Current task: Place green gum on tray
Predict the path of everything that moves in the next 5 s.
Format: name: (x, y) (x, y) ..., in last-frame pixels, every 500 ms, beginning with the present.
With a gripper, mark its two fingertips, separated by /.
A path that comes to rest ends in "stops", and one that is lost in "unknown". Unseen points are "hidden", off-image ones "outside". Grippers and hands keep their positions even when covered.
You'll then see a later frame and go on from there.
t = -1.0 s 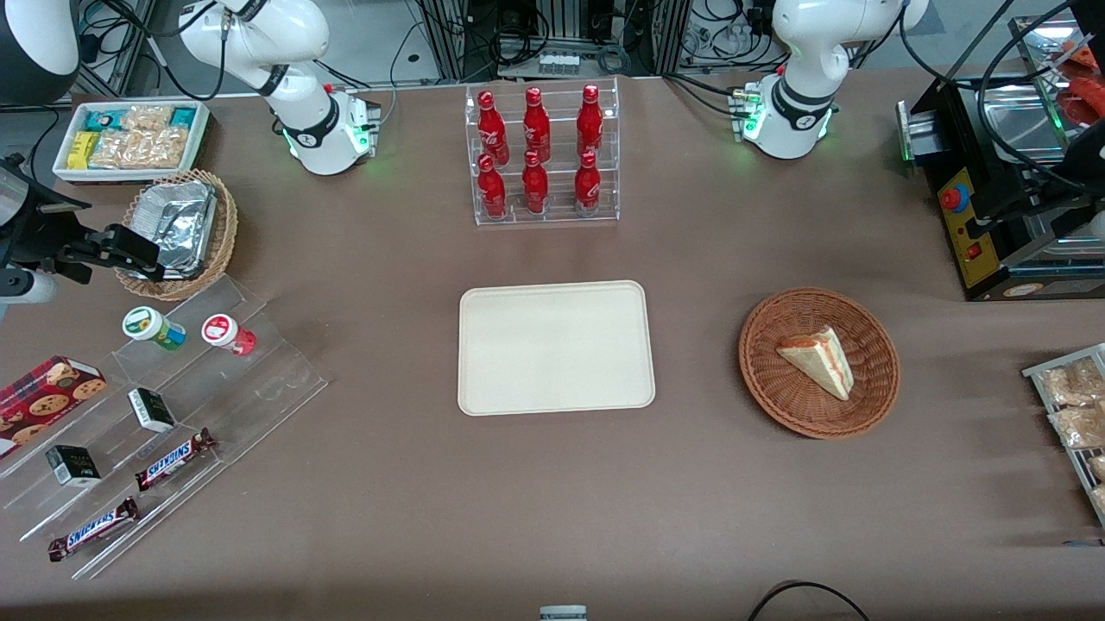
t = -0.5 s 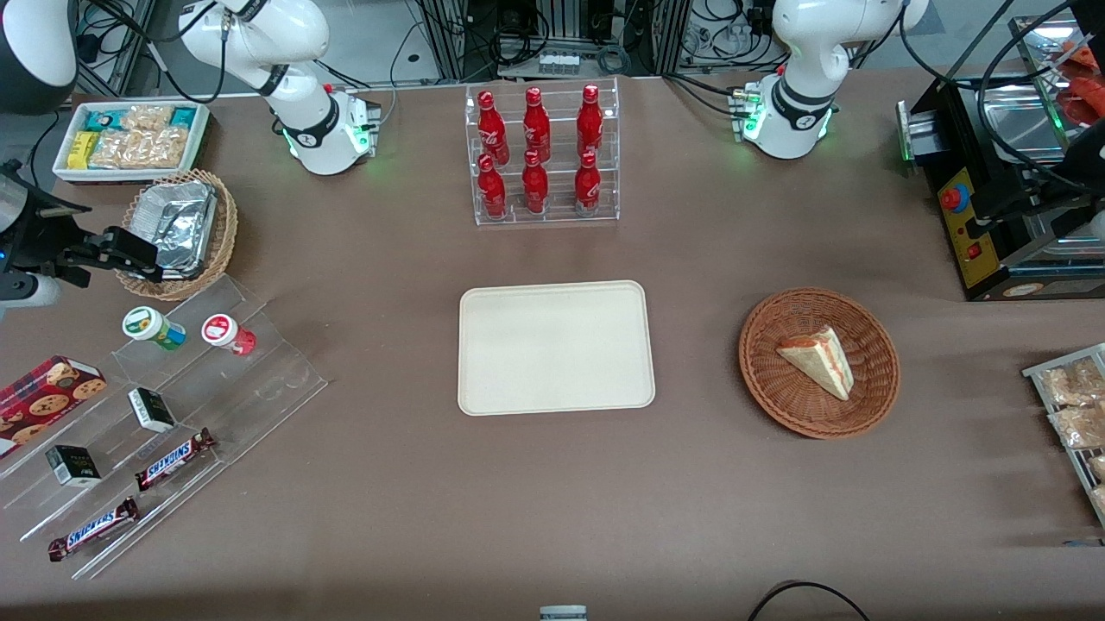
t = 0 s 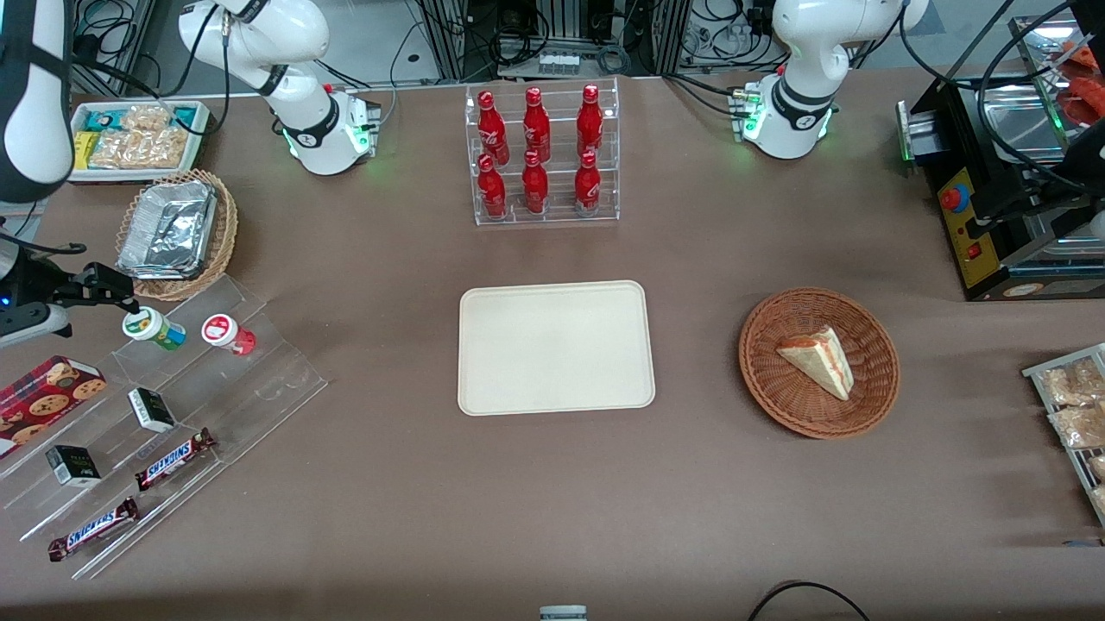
green gum canister: (154, 328) (154, 328) (154, 328) (154, 328) (154, 328) (162, 330) (194, 330) (314, 318) hidden hidden hidden
gripper: (74, 331)/(136, 310) (91, 336)/(144, 309) (118, 339)/(168, 313) (118, 338)/(167, 312) (124, 335)/(169, 311) (126, 336)/(157, 319) (131, 334)/(165, 314) (288, 314)/(322, 301) (423, 311)/(457, 309) (503, 329)/(534, 331) (537, 326)/(566, 328)

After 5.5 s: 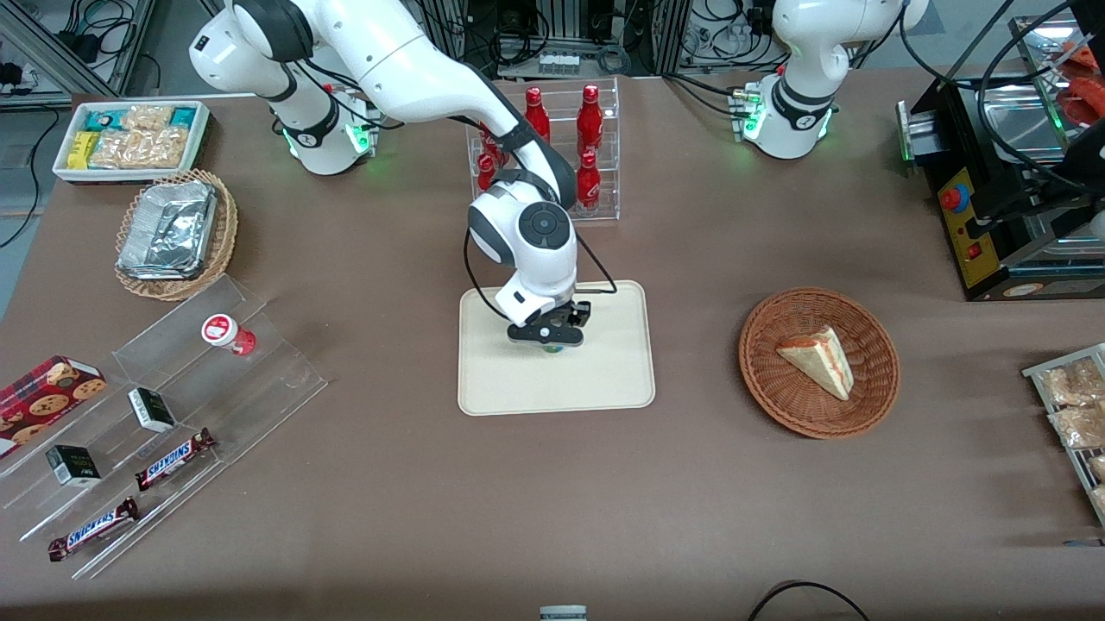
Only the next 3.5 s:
gripper: (540, 327)/(567, 329) (531, 329)/(576, 333) (455, 325)/(508, 332) (337, 293)/(395, 298) (221, 267)/(280, 272) (154, 242)/(216, 245) (119, 250)/(181, 252) (108, 259)/(170, 258)

